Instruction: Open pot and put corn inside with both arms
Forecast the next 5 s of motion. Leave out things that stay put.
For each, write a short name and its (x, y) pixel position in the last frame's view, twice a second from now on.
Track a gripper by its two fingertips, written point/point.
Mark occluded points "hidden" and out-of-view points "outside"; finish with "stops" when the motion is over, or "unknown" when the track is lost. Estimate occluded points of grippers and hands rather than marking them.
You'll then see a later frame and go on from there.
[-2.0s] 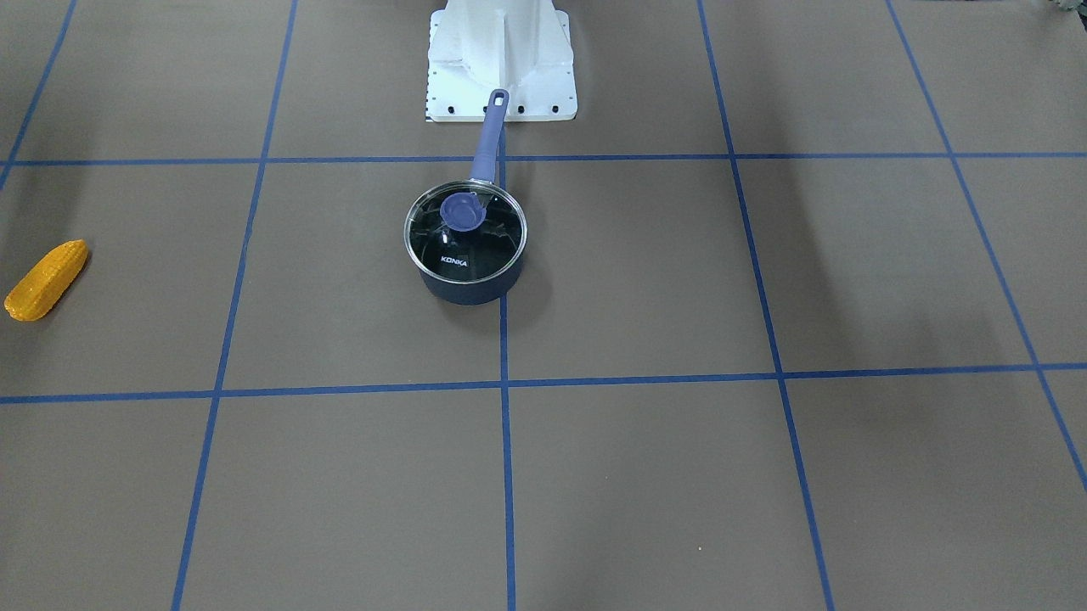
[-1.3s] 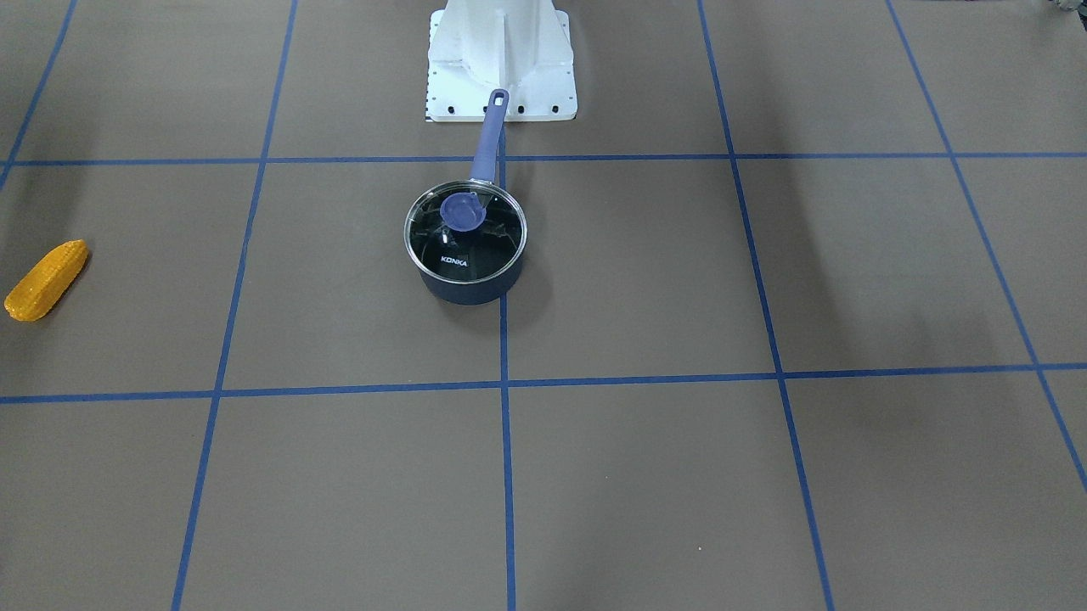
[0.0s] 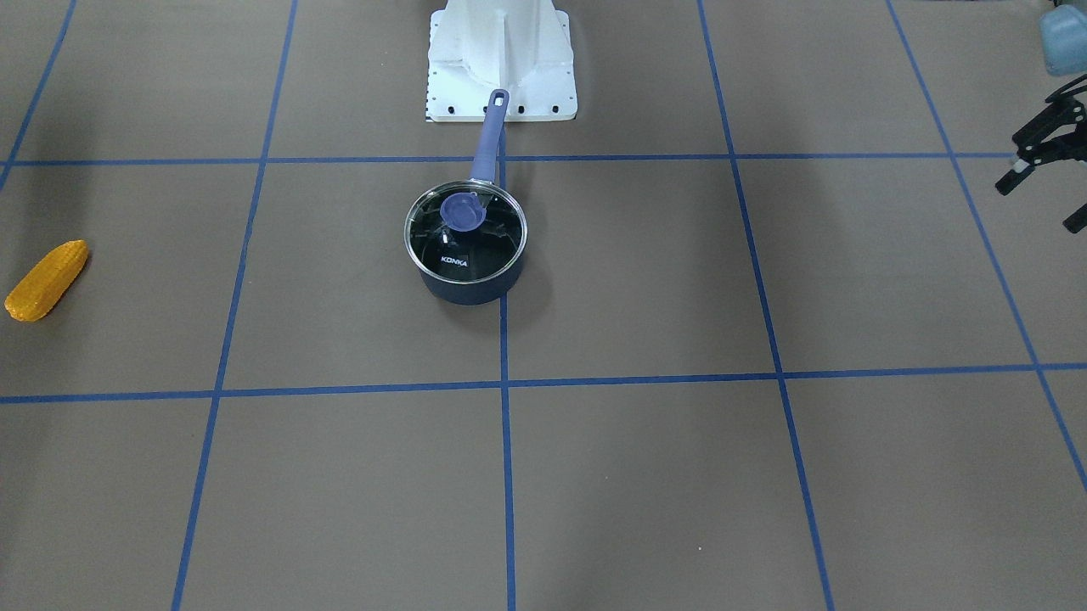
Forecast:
glass lid with blue knob: (465, 229) (465, 229) (465, 229) (465, 229) (465, 229) (465, 229) (465, 229) (465, 229) (465, 229) (487, 208) (583, 204)
robot's left gripper: (1070, 228)/(1004, 193) (886, 260)/(827, 227) (704, 268)/(642, 245) (578, 218)/(511, 205) (506, 223)/(438, 217) (501, 231)/(436, 228) (495, 222)/(431, 218) (494, 222)/(433, 218) (487, 226)/(443, 223) (490, 206)/(445, 201) (621, 176)/(575, 163)

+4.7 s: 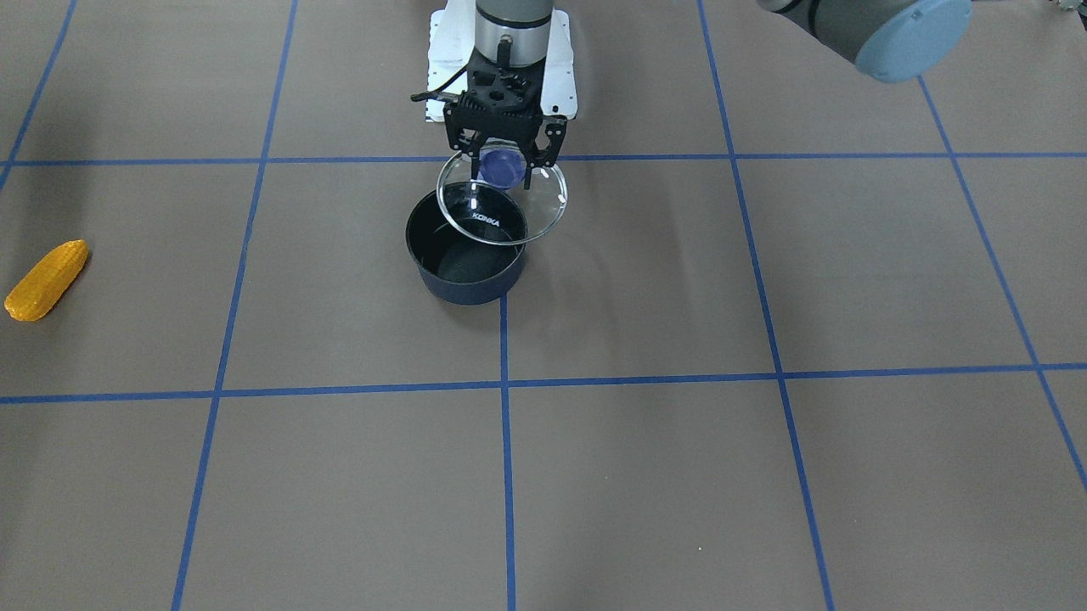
glass lid with blue knob: (501, 194) (643, 212) (785, 230) (922, 248) (925, 257) (927, 265) (925, 269) stops
robot's left gripper: (524, 188)/(479, 179) (701, 177)/(656, 161) (881, 211)/(839, 188) (950, 254)/(913, 230) (957, 268)/(921, 244) (956, 272)/(921, 249) (976, 279)/(923, 246) outside/(1043, 243) outside outside outside

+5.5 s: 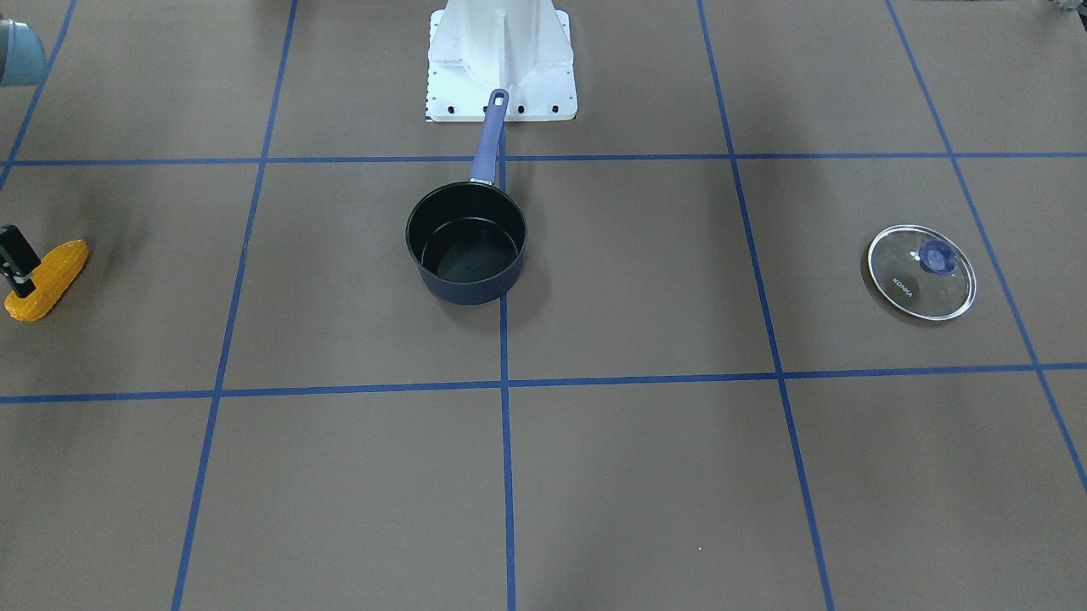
yellow corn cob: (48, 280) (50, 281) (53, 281) (89, 278) (200, 267) (311, 256) (396, 250) (465, 248) (484, 248) stops
robot's right gripper: (29, 298)/outside (46, 306)/outside (57, 310)/(7, 297) (70, 309)/(46, 304) (165, 313)/(141, 312) (319, 292)/(298, 297) (442, 246)/(421, 256) (484, 231)/(438, 248) (431, 280)/(372, 287) (269, 340)/(193, 342) (51, 341)/outside

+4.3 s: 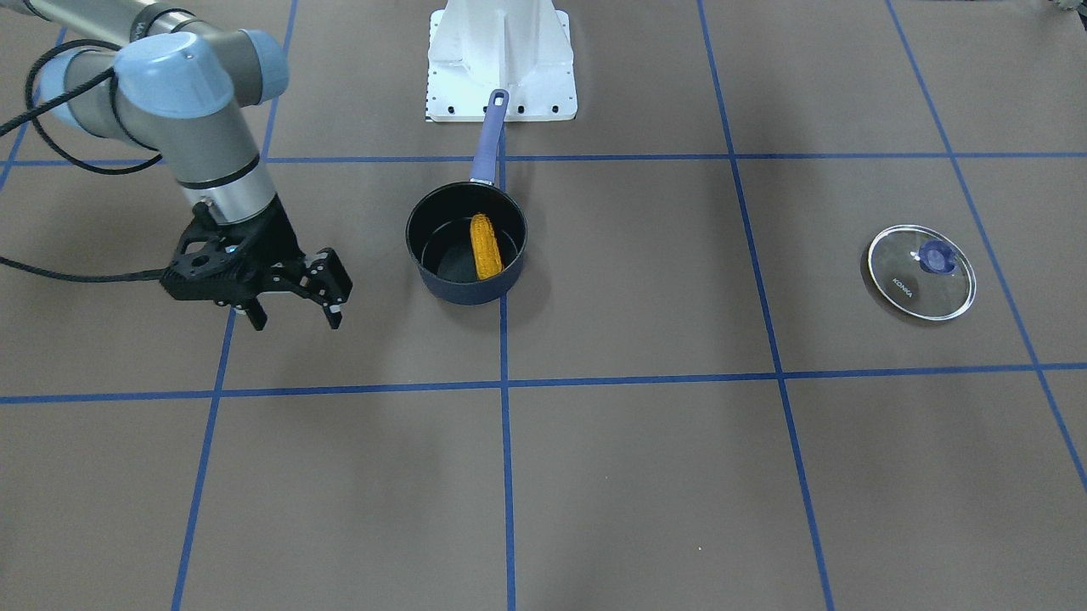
robot's right gripper: (341, 324)/(272, 326) (139, 350)/(51, 356) outside outside outside outside outside stops

